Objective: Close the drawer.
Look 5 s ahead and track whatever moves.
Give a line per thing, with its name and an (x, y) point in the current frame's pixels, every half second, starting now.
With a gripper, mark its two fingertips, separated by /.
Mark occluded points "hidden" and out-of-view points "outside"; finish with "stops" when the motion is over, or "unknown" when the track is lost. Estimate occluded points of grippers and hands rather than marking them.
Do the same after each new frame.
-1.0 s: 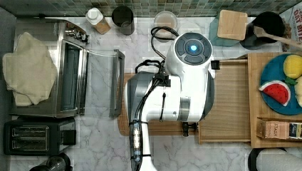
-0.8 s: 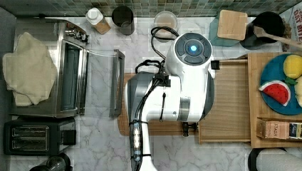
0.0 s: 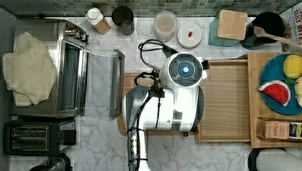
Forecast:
wooden drawer with black handle: (222, 100) (222, 100) (222, 100) (222, 100) (222, 100) (223, 100) (226, 100) (243, 100) (266, 100) (270, 100) (271, 100)
gripper: (169, 82)/(166, 80) (160, 92)/(156, 91) (159, 87)/(155, 87) (159, 101)/(155, 101) (166, 99)/(162, 99) (177, 103)/(174, 103) (185, 104)/(181, 104) (200, 104)/(197, 104) (227, 102)/(223, 103) (233, 102)/(230, 103) (234, 102)/(230, 103)

